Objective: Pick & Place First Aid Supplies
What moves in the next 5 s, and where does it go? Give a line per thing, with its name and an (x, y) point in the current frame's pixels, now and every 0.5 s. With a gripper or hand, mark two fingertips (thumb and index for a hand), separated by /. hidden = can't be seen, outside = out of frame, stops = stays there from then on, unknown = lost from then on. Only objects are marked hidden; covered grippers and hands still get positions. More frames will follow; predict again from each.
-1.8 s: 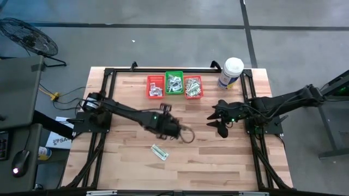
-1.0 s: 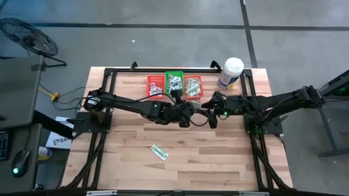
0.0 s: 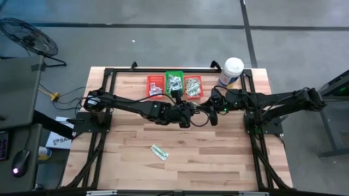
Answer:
wrapped adhesive bandage: (196, 103) (196, 97) (196, 90) (195, 88) (193, 86) stops
robot's left gripper: (191, 101)/(191, 101) (186, 93)/(188, 103) (166, 81)/(171, 91) (164, 82)/(170, 91) (159, 73)/(164, 82) (158, 74)/(162, 83) (155, 86)/(156, 96) (154, 110)/(156, 120) (155, 136)/(153, 147) (158, 141)/(154, 151) (157, 144)/(152, 152)
robot's right gripper: (196, 108)/(196, 108) (197, 106)/(197, 106) (200, 92)/(200, 92) (194, 88)/(194, 88) (193, 90)/(193, 90) (192, 87)/(194, 86) (192, 86)/(196, 84) (202, 89)/(205, 86) (203, 100)/(204, 96) (202, 107)/(204, 102) (202, 108)/(203, 103)

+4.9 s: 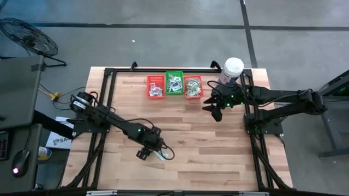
wrapped adhesive bandage: (160, 152) (160, 153) (160, 153) (161, 150) hidden hidden hidden (186, 111) (189, 103) (191, 95) (193, 88)
robot's left gripper: (157, 143)/(152, 152) (155, 146)/(153, 150) (152, 148)/(152, 148) (156, 143)/(156, 143) (166, 131)/(166, 131) (175, 114)/(175, 114) (179, 110)/(179, 110) (181, 110)/(181, 110) (181, 109)/(181, 110) (174, 98)/(175, 108) (165, 93)/(166, 104)
robot's right gripper: (202, 108)/(203, 103) (202, 108)/(203, 103) (202, 108)/(203, 103) (203, 111)/(204, 105) (200, 121)/(200, 116) (190, 121)/(191, 116) (188, 116)/(189, 112) (187, 115)/(187, 114) (187, 115)/(187, 115) (190, 109)/(190, 109) (196, 88)/(196, 88)

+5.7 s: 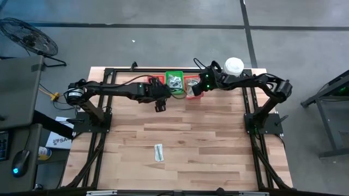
robot's left gripper: (163, 87)/(165, 97) (163, 87)/(165, 97) (162, 88)/(164, 98) (162, 96)/(163, 106) (161, 105)/(164, 115) (157, 113)/(161, 123) (157, 132)/(160, 142) (159, 140)/(162, 150) (147, 137)/(151, 147) (149, 144)/(151, 151) (150, 148)/(150, 148)
robot's right gripper: (194, 89)/(194, 89) (193, 89)/(194, 88) (192, 87)/(195, 85) (195, 84)/(198, 81) (194, 91)/(196, 87) (190, 117)/(190, 112) (189, 127)/(189, 121) stops

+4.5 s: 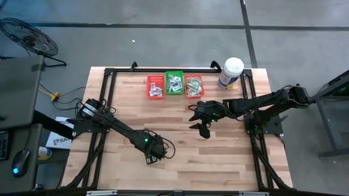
wrapped adhesive bandage: (154, 154) (153, 154) (153, 154) hidden hidden hidden hidden hidden hidden hidden (188, 118)
robot's left gripper: (149, 144)/(151, 151) (150, 148)/(150, 148) (151, 147)/(151, 147) (151, 146)/(151, 148) (150, 143)/(151, 149) (150, 147)/(150, 150) (150, 146)/(150, 147) (154, 145)/(154, 145) (166, 135)/(166, 135) (182, 115)/(182, 115) (187, 113)/(187, 113)

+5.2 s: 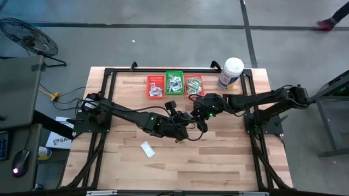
wrapped adhesive bandage: (189, 116) (189, 115) (188, 111) (192, 93) (192, 86) stops
hand on the right: outside outside outside outside (87, 2)/(89, 5) (41, 57)/(43, 62) (23, 78)/(27, 83) outside outside outside outside
robot's left gripper: (187, 112)/(187, 112) (188, 113)/(188, 114) (184, 106)/(187, 114) (169, 89)/(175, 99) (163, 85)/(168, 93) (158, 78)/(163, 87) (157, 78)/(161, 87) (157, 80)/(161, 88) (153, 98)/(156, 107) (147, 117)/(149, 126) (146, 134)/(149, 144)
robot's right gripper: (187, 122)/(187, 118) (187, 120)/(187, 120) (188, 115)/(188, 115) (193, 96)/(193, 96) (193, 89)/(193, 89) (191, 87)/(192, 86) (192, 88)/(195, 86) (193, 83)/(195, 81) (193, 83)/(195, 80) (191, 94)/(192, 90) (191, 110)/(191, 106)

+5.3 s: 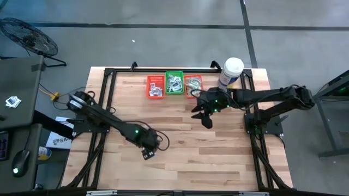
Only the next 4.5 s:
wrapped adhesive bandage: (148, 149) (148, 149) (148, 149) hidden hidden hidden (197, 109) stops
robot's left gripper: (146, 140)/(149, 149) (144, 142)/(150, 150) (144, 145)/(148, 151) (147, 148)/(148, 149) (159, 138)/(159, 138) (179, 118)/(179, 118) (192, 108)/(192, 108) (196, 107)/(196, 107) (194, 108)/(194, 108) (193, 104)/(195, 110)
robot's right gripper: (191, 117)/(191, 112) (192, 121)/(191, 116) (192, 123)/(192, 118) (192, 123)/(192, 118) (193, 124)/(193, 119) (196, 115)/(197, 110) (197, 115)/(198, 110) (196, 115)/(196, 110) (195, 112)/(195, 112) (196, 111)/(196, 111)

